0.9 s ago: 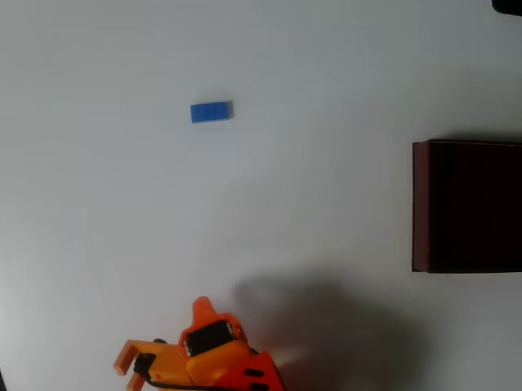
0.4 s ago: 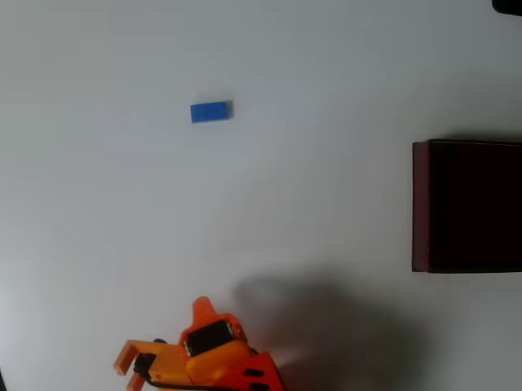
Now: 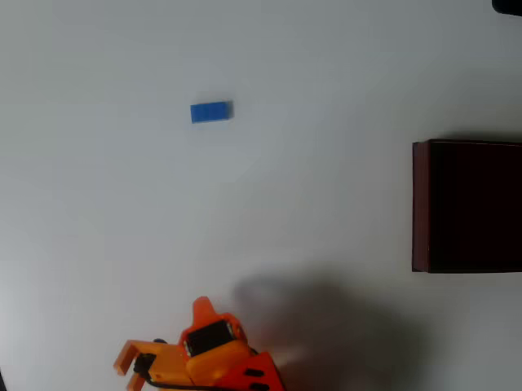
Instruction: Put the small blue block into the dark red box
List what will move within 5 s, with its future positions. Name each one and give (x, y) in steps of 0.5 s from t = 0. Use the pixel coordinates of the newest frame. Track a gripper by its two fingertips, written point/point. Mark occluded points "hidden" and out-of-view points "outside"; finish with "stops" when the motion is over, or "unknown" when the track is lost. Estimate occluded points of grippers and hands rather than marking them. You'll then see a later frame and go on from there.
orange robot gripper: (201, 298)/(203, 305) (201, 298)/(203, 305) (201, 298)/(203, 305) (201, 298)/(203, 305) (201, 298)/(203, 305) (201, 298)/(203, 305) (201, 298)/(203, 305) (205, 290)/(204, 301) (215, 248)/(207, 281) (197, 203)/(201, 253) (202, 165)/(206, 212)

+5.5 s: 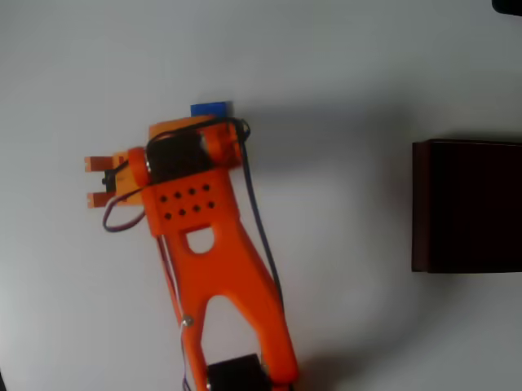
small blue block: (210, 112) hidden hidden hidden hidden hidden hidden hidden hidden hidden (488, 220)
orange robot gripper: (206, 127)/(211, 172) (207, 117)/(212, 156) (209, 106)/(212, 140) (210, 96)/(212, 125) (235, 106)/(236, 131) (260, 116)/(260, 138) (360, 169)/(354, 189) (512, 235)/(496, 246) (503, 224)/(485, 233) (379, 255)/(372, 285) (254, 285)/(258, 338)

